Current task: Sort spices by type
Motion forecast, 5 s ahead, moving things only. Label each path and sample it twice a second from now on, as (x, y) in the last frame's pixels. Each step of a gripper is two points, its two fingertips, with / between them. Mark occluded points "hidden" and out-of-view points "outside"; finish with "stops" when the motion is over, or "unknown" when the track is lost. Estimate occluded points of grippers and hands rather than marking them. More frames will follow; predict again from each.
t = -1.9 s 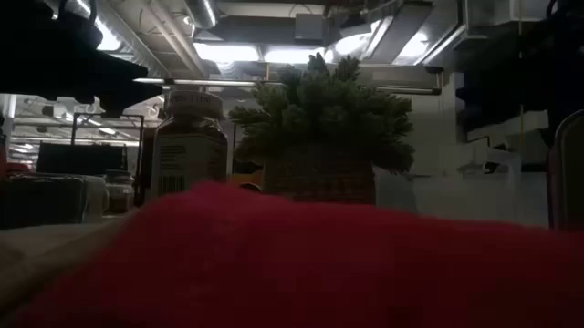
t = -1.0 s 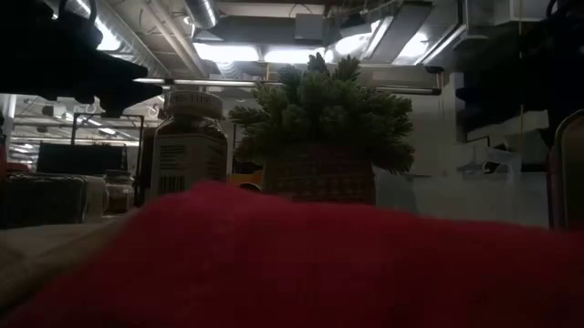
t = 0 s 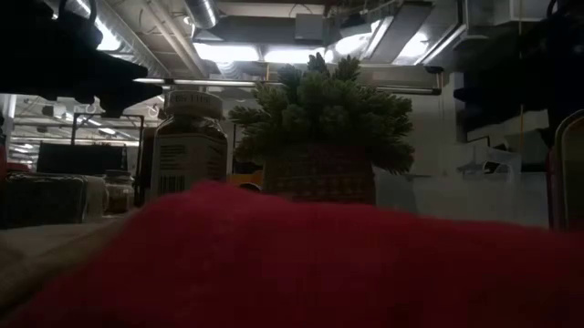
robot's right gripper: (477, 84)/(460, 100) (456, 82)/(457, 96) (457, 62)/(463, 79) (453, 63)/(470, 68) (447, 126)/(466, 127) (448, 162)/(466, 162) (452, 183)/(469, 182) (457, 195)/(474, 193) (460, 198)/(472, 196) (461, 197)/(473, 195) (448, 163)/(459, 162)

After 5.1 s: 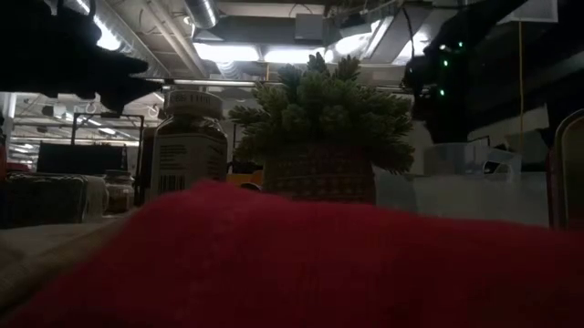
small dark red spice box: (442, 164) (427, 137) (404, 118) (381, 99) (345, 78) (324, 68) (318, 61) (317, 56) (311, 47) (308, 43) (308, 43)
robot's left gripper: (162, 85)/(150, 68) (163, 67)/(151, 46) (164, 59)/(154, 37) (188, 68)/(182, 43) (243, 47)/(245, 23) (289, 57)/(296, 41) (296, 54)/(303, 38) (296, 55)/(303, 40) stops
robot's right gripper: (445, 153)/(457, 153) (425, 128)/(436, 133) (413, 116)/(424, 126) (365, 95)/(370, 106) (336, 65)/(335, 76) (331, 65)/(328, 71) (329, 61)/(326, 68) (327, 54)/(323, 63) (321, 46)/(317, 54) (319, 41)/(315, 51) (318, 41)/(314, 50)

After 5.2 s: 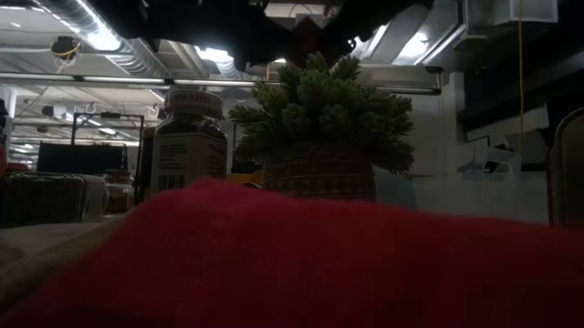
small dark red spice box: (308, 43) (326, 43) (339, 43) hidden hidden hidden hidden hidden hidden hidden hidden
robot's left gripper: (297, 53)/(301, 43) (297, 53)/(301, 42) (337, 62)/(341, 49) (365, 116)/(372, 105) (368, 162)/(376, 155) (371, 165)/(378, 159) (376, 162)/(383, 156) (377, 146)/(384, 138) (340, 88)/(342, 75) (316, 83)/(316, 66) (324, 65)/(323, 43)
robot's right gripper: (317, 39)/(313, 50) (333, 50)/(330, 60) (363, 28)/(362, 34) (387, 26)/(383, 32) (390, 45)/(385, 51) (391, 63)/(385, 68) (391, 63)/(385, 68) (393, 64)/(387, 69) (406, 24)/(393, 50) (457, 8)/(422, 45) outside/(493, 23)

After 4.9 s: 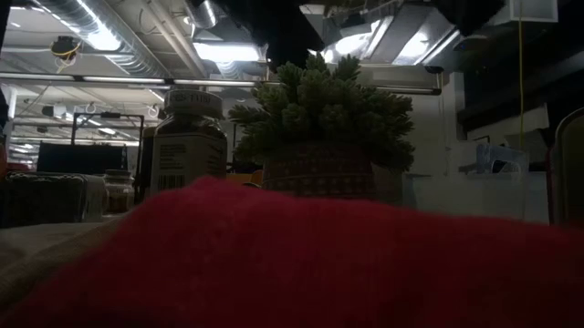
red and gold spice tin: (577, 178) (577, 178) (577, 178) (577, 177) (577, 176) (568, 148) (539, 117) (490, 107) (441, 98) (418, 92) (409, 88)
robot's left gripper: (323, 70)/(322, 49) outside outside outside outside outside outside (355, 21)/outside (388, 51)/(408, 26) (371, 60)/(392, 44) (368, 65)/(390, 50)
robot's right gripper: outside/(475, 29) outside/(525, 29) outside/(535, 128) outside/(562, 198) outside/(576, 199) outside/(572, 154) (560, 88)/(502, 98) (482, 69)/(454, 80) (461, 78)/(441, 87) (452, 81)/(436, 88) (434, 78)/(421, 86)

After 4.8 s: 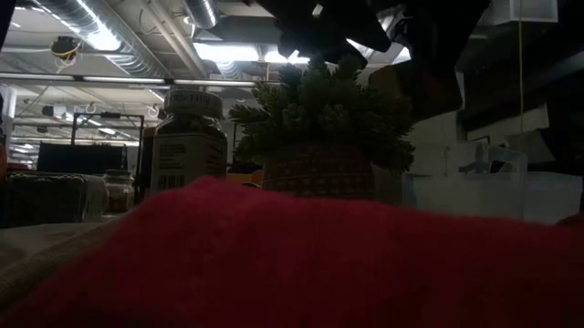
red and gold spice tin: (415, 89) (400, 86) (394, 85) (380, 82) (369, 79) (368, 76) (371, 51) (377, 23) hidden hidden (323, 6)
robot's left gripper: (365, 67)/(387, 54) (366, 70)/(388, 55) (360, 76)/(382, 64) (356, 84)/(377, 72) (353, 93)/(373, 84) (355, 90)/(371, 83) (357, 69)/(373, 60) (368, 42)/(383, 30) outside (303, 4)/outside (312, 31)/(311, 11)
robot's right gripper: (444, 79)/(429, 87) (425, 75)/(412, 85) (418, 73)/(405, 83) (413, 74)/(400, 84) (397, 63)/(386, 73) (397, 63)/(385, 74) (417, 49)/(402, 62) outside (438, 15)/(426, 35) outside/(378, 21) outside

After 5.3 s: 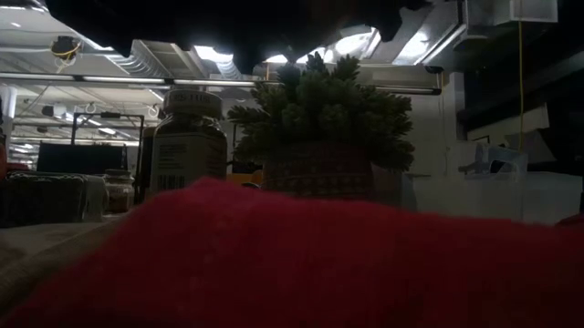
red and gold spice tin: (321, 9) (321, 9) (321, 8) (315, 20) (303, 38) (301, 44) (316, 37) (371, 48) (437, 97) (442, 145) (440, 182)
robot's left gripper: (312, 38)/(311, 19) (311, 41)/(311, 23) (312, 42)/(313, 19) (311, 49)/(312, 26) (312, 42)/(314, 18) (312, 42)/(314, 17) (312, 32)/(312, 4) (308, 13)/outside (308, 15)/outside (307, 22)/outside (307, 26)/outside
robot's right gripper: outside/(332, 10) outside/(328, 5) outside/(329, 6) outside/(320, 22) (320, 14)/(317, 43) (320, 24)/(317, 51) (340, 33)/(335, 58) (404, 19)/(393, 45) (470, 86)/(453, 101) (471, 156)/(453, 159) (460, 167)/(443, 169)

